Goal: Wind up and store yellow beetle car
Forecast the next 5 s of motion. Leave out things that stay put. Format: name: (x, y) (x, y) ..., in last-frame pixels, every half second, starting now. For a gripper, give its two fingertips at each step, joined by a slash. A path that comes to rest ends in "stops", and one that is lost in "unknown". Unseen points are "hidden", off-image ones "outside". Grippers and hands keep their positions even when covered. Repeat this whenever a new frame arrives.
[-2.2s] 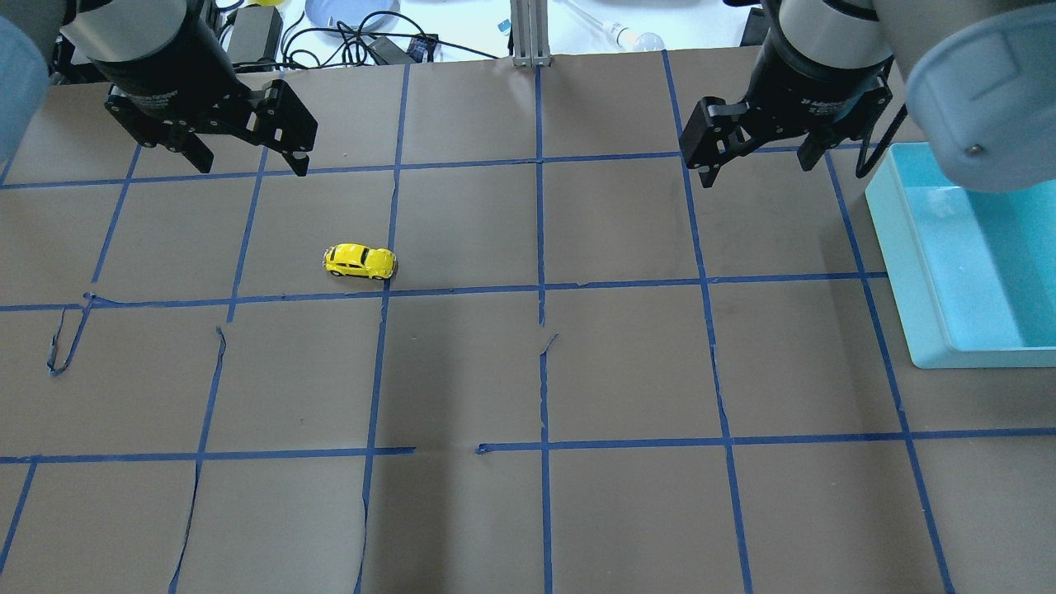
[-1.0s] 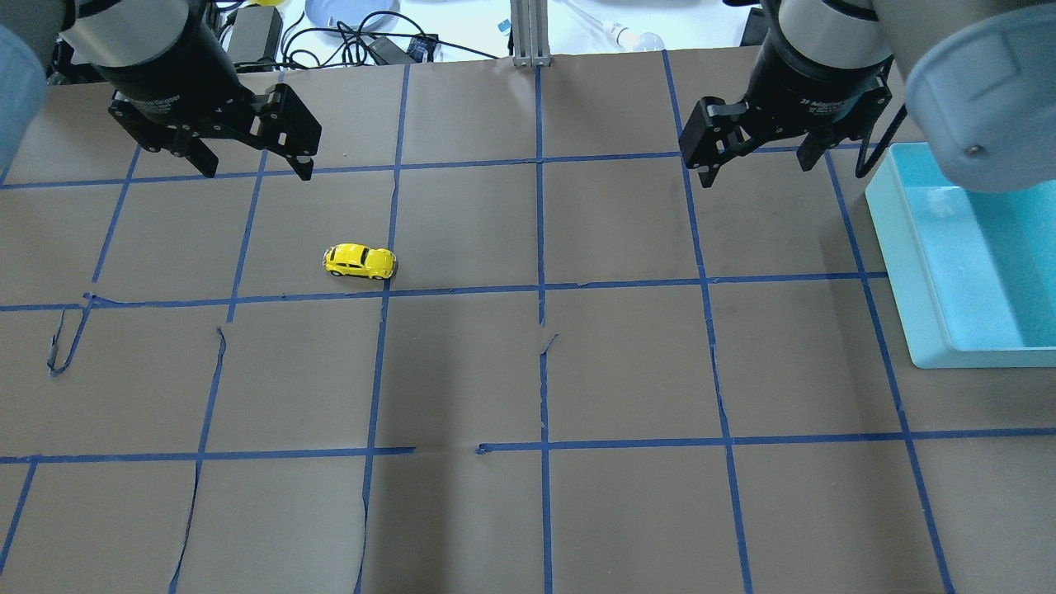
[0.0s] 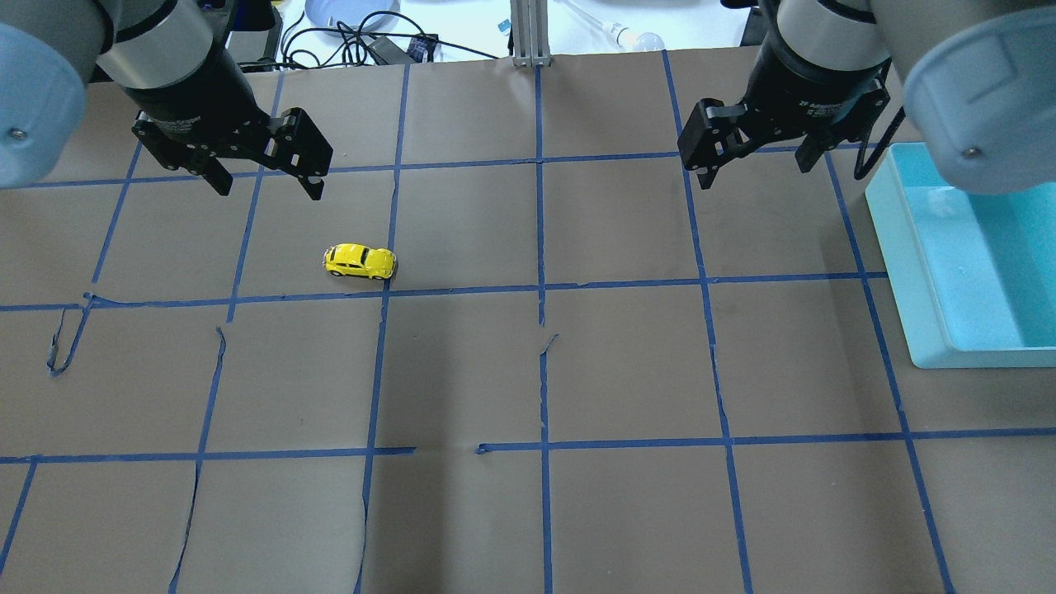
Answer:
robot's left gripper: (224, 179)/(309, 183) (225, 179)/(310, 183) (223, 174)/(307, 180) (225, 173)/(309, 180) (260, 172)/(331, 187) (305, 181)/(344, 218) (335, 193)/(342, 241) (344, 205)/(336, 254) (348, 223)/(335, 270) (353, 219)/(339, 262) (354, 234)/(343, 270)

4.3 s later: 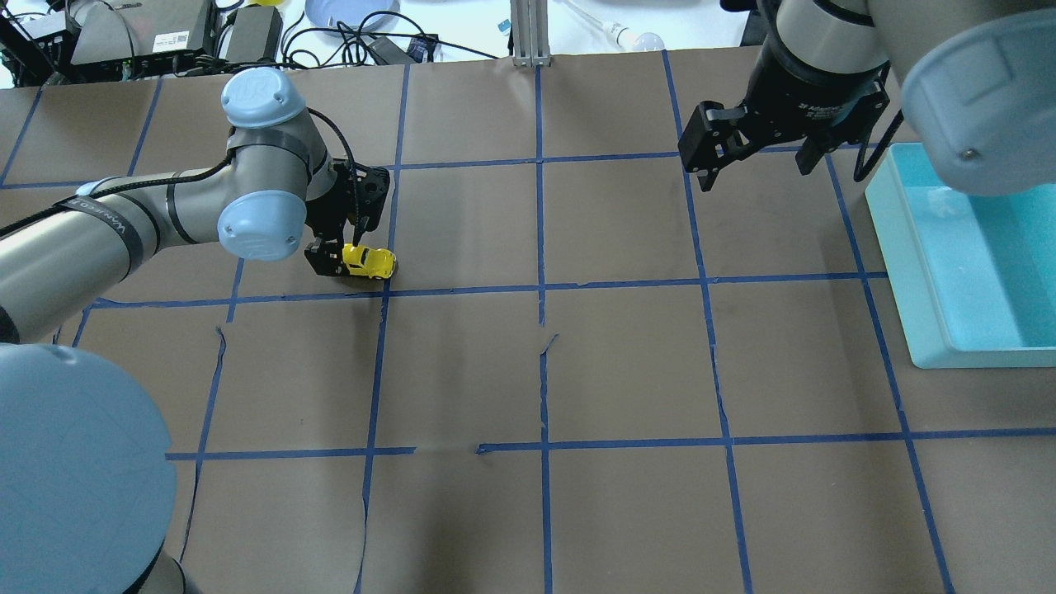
yellow beetle toy car: (360, 261) (358, 261) (356, 262) (338, 264) (306, 266) (284, 270) (317, 266) (491, 242) (638, 221) (722, 209) (806, 196)
robot's left gripper: (351, 217)/(337, 262) (353, 227)/(341, 267) (352, 238)/(342, 269) (334, 242)/(328, 265) (294, 248)/(290, 271) (259, 255)/(256, 277) (250, 237)/(244, 283) (259, 230)/(256, 278) (293, 220)/(300, 267) (310, 196)/(337, 240) (293, 178)/(337, 219)

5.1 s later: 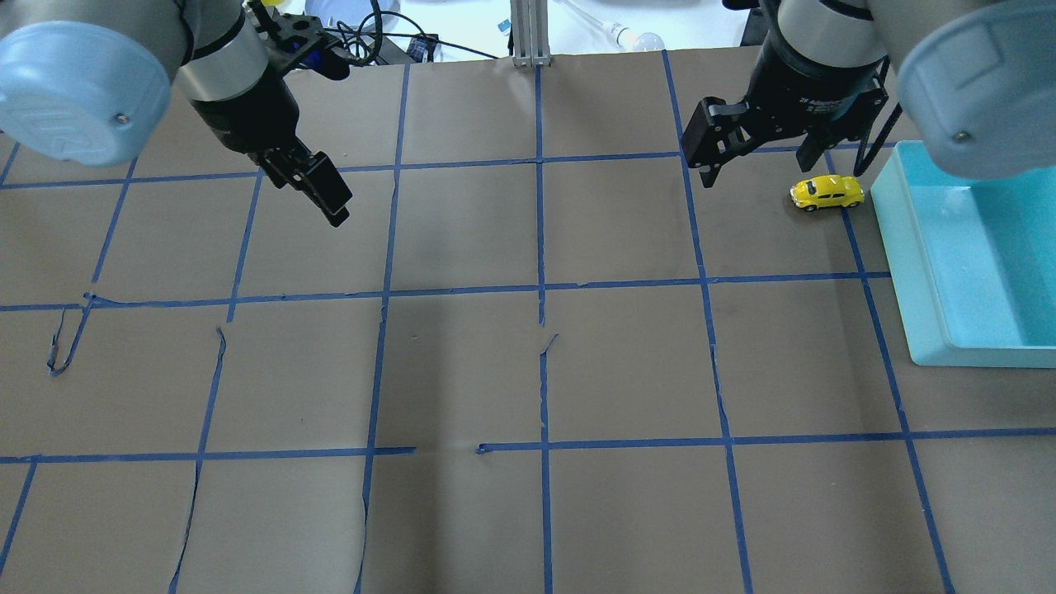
yellow beetle toy car: (827, 193) (827, 193) (827, 193) (827, 193) (827, 193) (827, 193) (819, 181) (843, 164) (946, 162) (982, 237) (978, 260)
robot's left gripper: (280, 176)/(333, 212) (233, 175)/(315, 185) (213, 175)/(302, 177) (213, 176)/(302, 176) (213, 177)/(302, 176) (208, 177)/(297, 177) stops
robot's right gripper: (710, 177)/(799, 164) (770, 179)/(842, 155) (817, 190)/(848, 145) (822, 197)/(821, 147) (832, 206)/(821, 158) (832, 206)/(820, 168) (825, 190)/(818, 168) (827, 156)/(818, 131) (969, 176)/(960, 149) (999, 246)/(989, 220) (977, 269)/(969, 243)

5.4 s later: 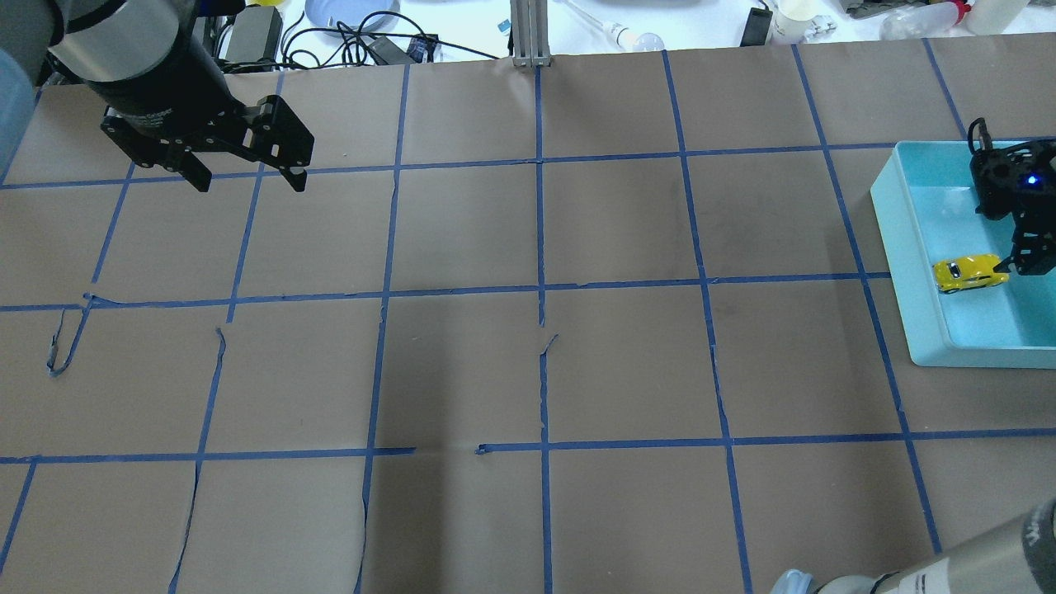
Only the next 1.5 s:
robot's right gripper: (999, 260)/(986, 205) (974, 210)/(980, 148) (892, 176)/(932, 120) (762, 161)/(835, 124)

